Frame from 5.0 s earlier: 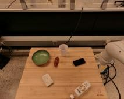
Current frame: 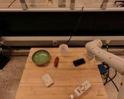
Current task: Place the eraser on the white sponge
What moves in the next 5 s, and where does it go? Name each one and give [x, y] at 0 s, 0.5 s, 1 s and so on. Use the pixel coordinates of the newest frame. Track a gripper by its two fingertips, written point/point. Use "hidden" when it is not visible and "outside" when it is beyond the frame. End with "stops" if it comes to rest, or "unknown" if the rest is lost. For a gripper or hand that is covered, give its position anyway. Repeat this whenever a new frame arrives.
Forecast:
robot's right gripper: [89, 67]/[82, 57] [89, 67]/[82, 57] [88, 66]/[81, 58] [88, 66]/[80, 58] [88, 66]/[80, 58] [88, 67]/[80, 59] [88, 67]/[80, 59] [88, 67]/[80, 59] stops

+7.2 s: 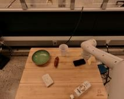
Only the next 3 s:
robot's right gripper: [87, 66]/[78, 59] [86, 67]/[77, 59] [84, 68]/[76, 60] [82, 68]/[76, 62] [80, 65]/[78, 63] stops

